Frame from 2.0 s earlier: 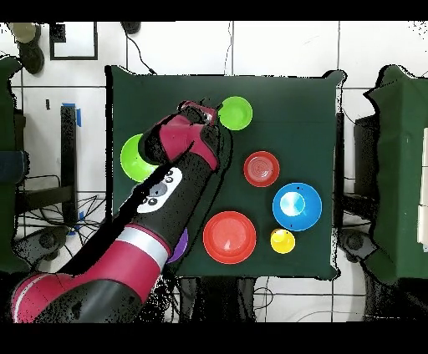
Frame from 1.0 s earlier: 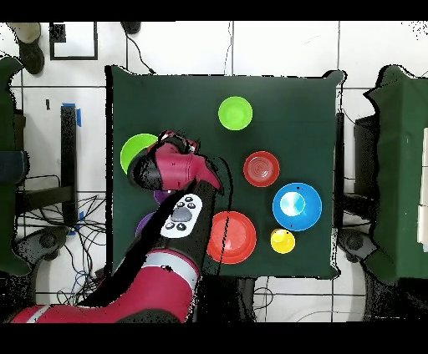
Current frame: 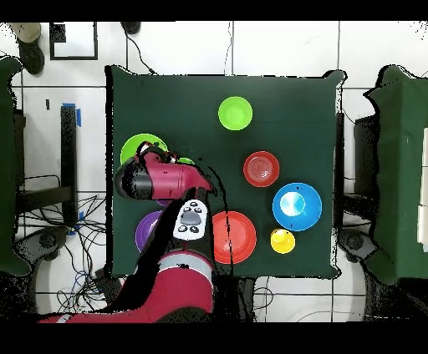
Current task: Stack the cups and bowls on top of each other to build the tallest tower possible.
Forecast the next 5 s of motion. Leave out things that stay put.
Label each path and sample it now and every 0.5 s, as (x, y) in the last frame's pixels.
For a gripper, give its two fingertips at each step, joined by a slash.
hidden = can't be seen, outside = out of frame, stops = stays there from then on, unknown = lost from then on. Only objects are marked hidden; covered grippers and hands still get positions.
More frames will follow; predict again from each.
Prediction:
large green bowl: (145, 158) (145, 158) (145, 158) (145, 157) (145, 157) (141, 150) (142, 140) (161, 144) (173, 152) (173, 154) (144, 162)
green cup: (185, 169) (185, 169) (185, 169) (187, 169) (187, 170) (187, 170) (187, 170) hidden hidden (199, 172) (213, 170)
gripper: (160, 144)/(171, 149) (158, 146)/(170, 151) (160, 151)/(172, 156) (164, 153)/(175, 157) (163, 153)/(174, 156) (160, 152)/(163, 152) (162, 143)/(162, 143) (184, 148)/(184, 148) (194, 151)/(194, 151) (193, 155)/(193, 155) (165, 161)/(165, 161)

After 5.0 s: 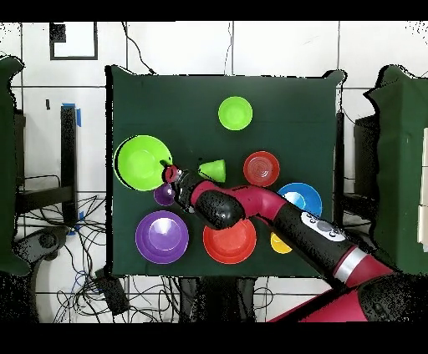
large green bowl: (144, 162) (130, 174) (130, 173) (144, 172) (165, 161) (187, 142) (220, 126) (257, 121) (276, 118) (274, 117) (264, 117)
green cup: (213, 170) (218, 164) (218, 156) stops
gripper: (163, 162)/(163, 162) (150, 170)/(150, 170) (153, 167)/(153, 167) (168, 168)/(168, 168) (191, 159)/(191, 159) (208, 136)/(208, 136) (243, 122)/(243, 122) (280, 121)/(280, 121) (298, 117)/(298, 117) (295, 117)/(295, 117) (284, 116)/(284, 116)

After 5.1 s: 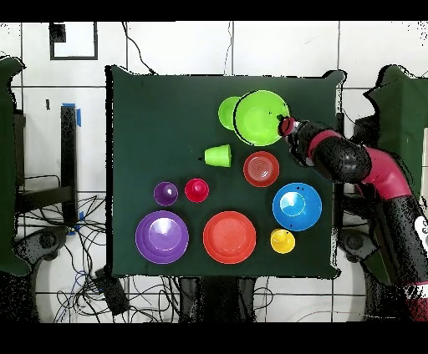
large green bowl: (262, 118) (252, 117) (242, 119) (225, 120) (215, 120) (213, 121) (222, 120) (237, 117) (243, 110) (242, 106) (238, 106)
gripper: (283, 116)/(283, 116) (273, 114)/(273, 114) (263, 116)/(263, 116) (246, 116)/(246, 116) (235, 116)/(235, 116) (233, 117)/(233, 117) (242, 117)/(242, 117) (257, 115)/(257, 115) (263, 110)/(263, 110) (258, 112)/(258, 112) (254, 111)/(254, 111)

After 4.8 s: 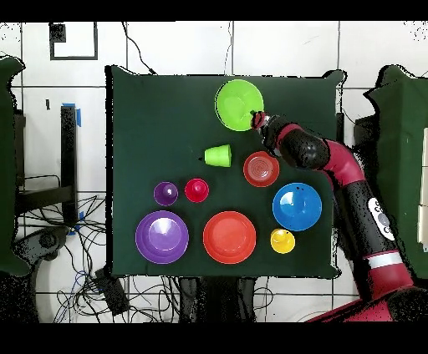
large green bowl: (239, 105) (237, 106) (236, 103) (234, 100) (233, 99) (235, 102) (235, 102) (235, 102) (235, 102) (236, 103) (247, 112)
gripper: (255, 112)/(255, 112) (254, 110)/(254, 110) (254, 109)/(254, 109) (252, 106)/(252, 106) (252, 105)/(252, 105) (254, 106)/(254, 106) (254, 106)/(254, 106) (254, 107)/(254, 107) (254, 108)/(254, 108) (254, 109)/(254, 109) (255, 120)/(267, 121)

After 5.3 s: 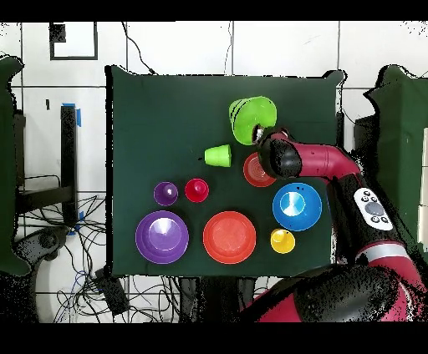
large green bowl: (255, 120) (246, 137) (246, 138) (246, 138) (246, 138) (244, 136) (225, 137) (213, 129) (234, 130) (250, 126) (257, 118)
small green bowl: (243, 114) (236, 124) (236, 124) (236, 124) (236, 124) (236, 122) (231, 121) (229, 120) (235, 119) (240, 118) (242, 116)
green cup: (218, 156) (217, 156) (217, 156) (217, 156) (217, 156) (215, 155) (201, 156) (196, 152) (198, 152) (200, 153) (203, 156)
gripper: (260, 124)/(272, 126) (261, 127)/(273, 128) (264, 129)/(276, 130) (264, 130)/(277, 132) (260, 129)/(272, 131) (238, 131)/(250, 132) (216, 129)/(229, 130) (205, 119)/(217, 122) (227, 114)/(239, 119) (279, 120)/(290, 127) (296, 121)/(307, 128)

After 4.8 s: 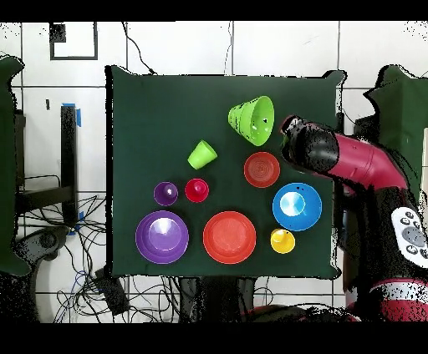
large green bowl: (257, 121) (258, 114) (256, 108) (255, 106) (255, 106) (255, 106) (255, 106) (255, 106) hidden hidden (255, 106)
green cup: (202, 154) (205, 158) (208, 162) stops
gripper: (295, 122)/(307, 129) (293, 115)/(305, 123) (285, 109)/(297, 117) (276, 103)/(288, 111) (258, 95)/(270, 103) (233, 89)/(246, 97) (216, 90)/(230, 96) (214, 85)/(228, 91) (230, 84)/(243, 91) (232, 89)/(245, 95) (224, 91)/(237, 96)

